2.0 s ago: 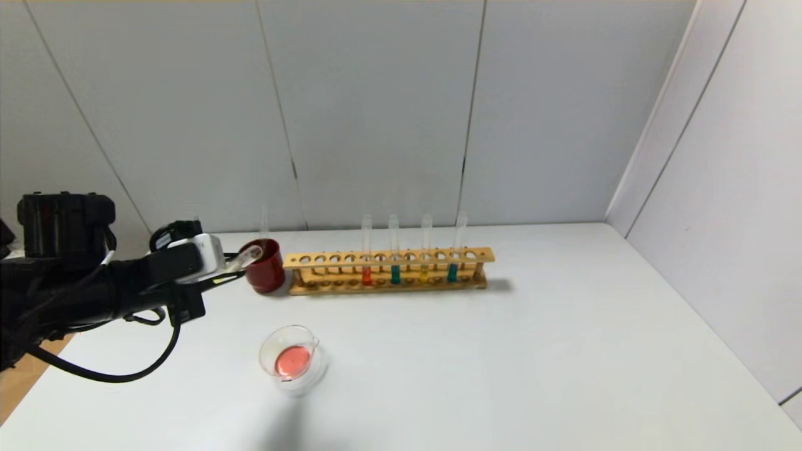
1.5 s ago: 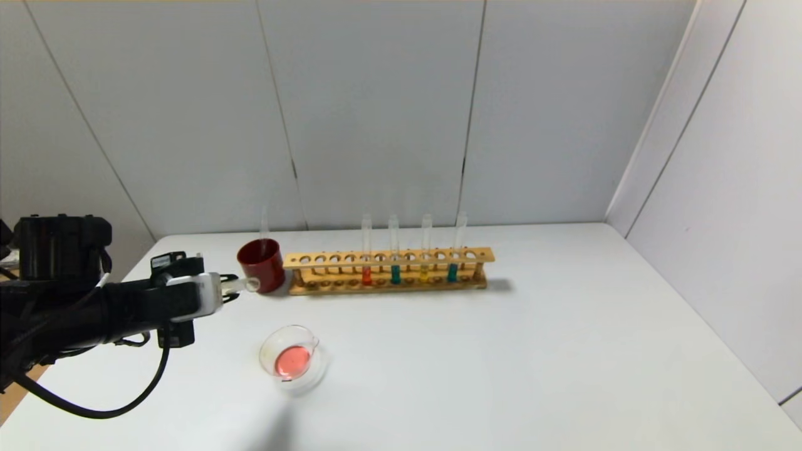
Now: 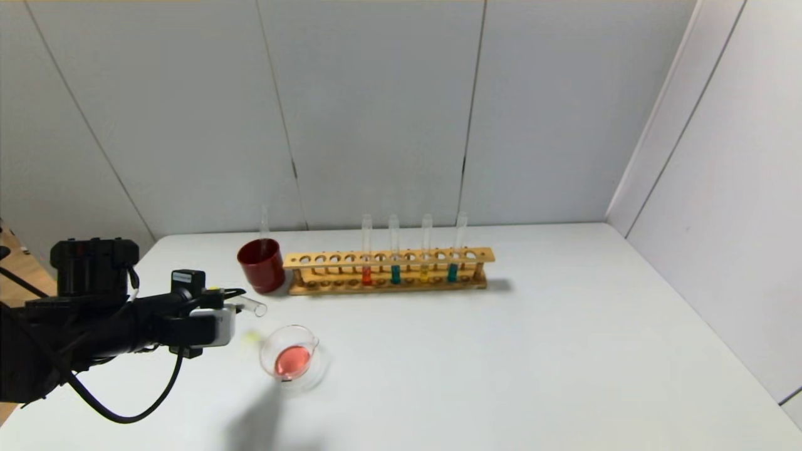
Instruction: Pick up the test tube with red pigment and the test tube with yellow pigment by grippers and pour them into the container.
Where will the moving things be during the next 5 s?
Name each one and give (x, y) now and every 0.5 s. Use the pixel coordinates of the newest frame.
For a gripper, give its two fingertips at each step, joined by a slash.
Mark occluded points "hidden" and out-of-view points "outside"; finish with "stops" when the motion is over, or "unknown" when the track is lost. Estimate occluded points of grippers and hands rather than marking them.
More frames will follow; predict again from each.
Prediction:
test tube with yellow pigment: (234, 299) (239, 303) (242, 299) (243, 297) (245, 294) (245, 292) (245, 294) (248, 291) (248, 287) (246, 284) (246, 280)
robot's left gripper: (239, 292)/(239, 301) (243, 296)/(242, 305) (243, 291)/(241, 299) (247, 282)/(245, 290) (247, 281)/(244, 289) (247, 286)/(244, 294) (247, 286)/(243, 293) (252, 287)/(248, 294) (252, 280)/(249, 287) (251, 278)/(247, 284) (251, 273)/(247, 280)

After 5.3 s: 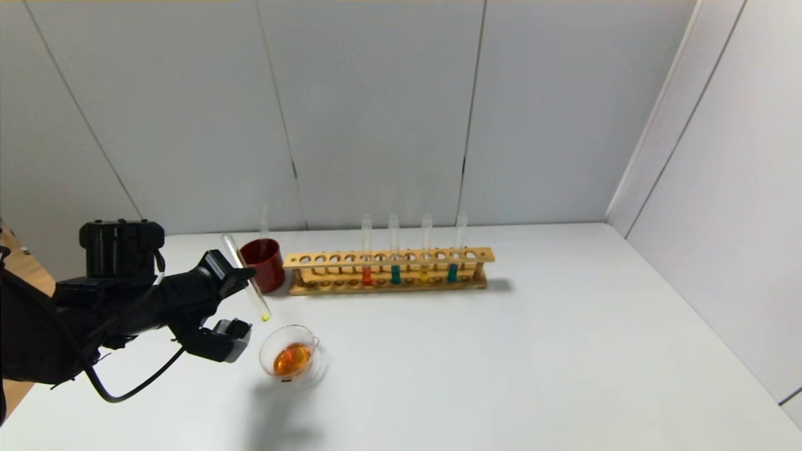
test tube with yellow pigment: (247, 277) (253, 275) (254, 266) (253, 260) (249, 259) (244, 219) (233, 177) (221, 186) (223, 183) (230, 194) (244, 211)
robot's left gripper: (251, 272)/(247, 278) (259, 271)/(254, 277) (259, 264)/(254, 269) (259, 253)/(253, 258) (257, 254)/(251, 259) (242, 245)/(239, 252) (214, 154)/(218, 164) (232, 165)/(239, 169) (216, 170)/(223, 172) (230, 184)/(237, 185) (241, 199)/(248, 200)

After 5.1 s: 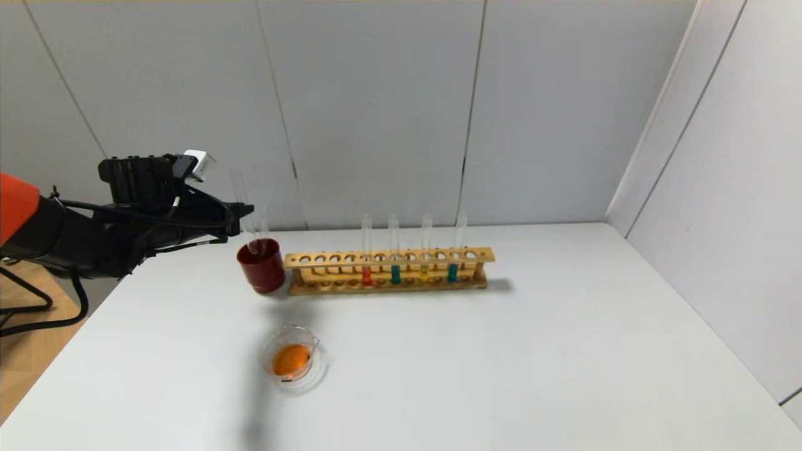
test tube with yellow pigment: (246, 213) (249, 224) (254, 242) stops
robot's left gripper: (242, 201)/(248, 202) (245, 212)/(251, 212) (242, 214)/(252, 215) (226, 208)/(262, 214) (189, 157)/(239, 168) (82, 110)/(156, 128) outside/(57, 211) outside outside outside outside

